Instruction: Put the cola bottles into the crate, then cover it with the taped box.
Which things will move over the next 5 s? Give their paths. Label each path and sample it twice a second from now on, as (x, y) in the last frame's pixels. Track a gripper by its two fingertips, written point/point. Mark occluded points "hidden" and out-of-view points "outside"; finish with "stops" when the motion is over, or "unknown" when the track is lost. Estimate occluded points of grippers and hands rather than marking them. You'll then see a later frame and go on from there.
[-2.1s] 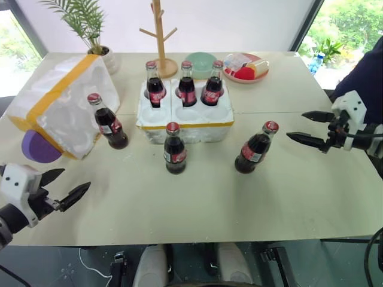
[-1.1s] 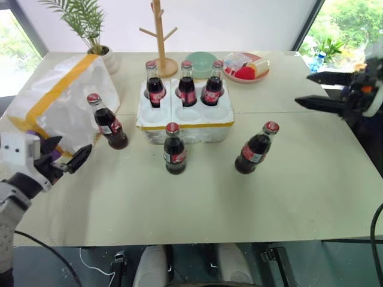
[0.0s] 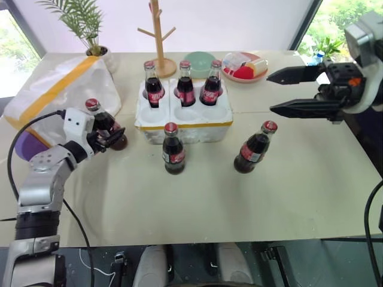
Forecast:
glass cola bottle: (107, 126) (108, 88) (139, 86) (141, 68) (159, 62) (185, 79) (190, 92) (191, 108) stops
glass cola bottle: (175, 150) (175, 150) (175, 150) (175, 150) (175, 150) (175, 150) (175, 150) (175, 150) (175, 150) (175, 150) (174, 140)
left gripper: (108, 118)/(125, 129) (115, 88)/(132, 100) (145, 88)/(158, 98) (148, 73)/(161, 82) (166, 66)/(178, 76) (191, 80)/(201, 91) (194, 85)/(203, 99) (181, 95)/(188, 116) (146, 130)/(147, 156) (172, 137)/(177, 162) (179, 136)/(184, 156)
right gripper: (266, 79)/(269, 108) (266, 78)/(266, 108) (264, 83)/(261, 112) (264, 85)/(259, 112) (266, 86)/(260, 112) (268, 88)/(260, 113) (267, 89)/(257, 113) (266, 86)/(256, 110) (265, 86)/(258, 109) (262, 91)/(258, 117) (261, 91)/(257, 116)

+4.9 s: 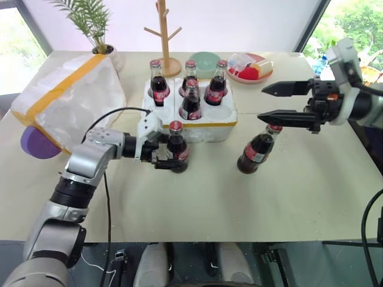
glass cola bottle: (177, 149) (160, 106) (147, 85) (155, 106) (156, 108) (156, 108) (156, 108) (152, 108) stops
glass cola bottle: (255, 149) (255, 149) (255, 149) (255, 149) (255, 149) (255, 149) (256, 148) (256, 132) (227, 83) (218, 92) (215, 106)
left gripper: (182, 143)/(186, 164) (169, 108)/(176, 123) (153, 86)/(163, 97) (159, 99)/(169, 115) (133, 56)/(138, 78) (151, 122)/(150, 151) (156, 117)/(157, 146) (153, 111)/(156, 141) (146, 106)/(154, 134) (134, 96)/(145, 124) (108, 75)/(124, 103)
right gripper: (261, 91)/(257, 117) (263, 92)/(257, 115) (262, 91)/(255, 115) (262, 93)/(254, 116) (318, 99)/(308, 118) (283, 148)/(267, 162) (256, 145)/(239, 155) (244, 124)/(232, 136) (218, 78)/(206, 89) (215, 82)/(201, 96) (226, 82)/(206, 104)

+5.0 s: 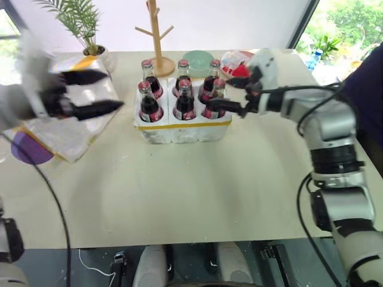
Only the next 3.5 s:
white foam box with yellow tape: (65, 106) (65, 106) (66, 105) (70, 93) (78, 45) (177, 39) (192, 69) (184, 84)
left gripper: (108, 75)/(124, 103) (65, 93)/(81, 114) (48, 118)/(58, 132) (37, 124)/(43, 133) (46, 81)/(51, 90) (105, 40)/(108, 49) (128, 54)/(129, 59) (118, 83)/(121, 109)
right gripper: (226, 82)/(206, 104) (242, 75)/(229, 99) (247, 73)/(237, 102) (256, 70)/(246, 101) (275, 79)/(264, 105) (287, 87)/(274, 109) (285, 90)/(271, 111) (283, 91)/(269, 112)

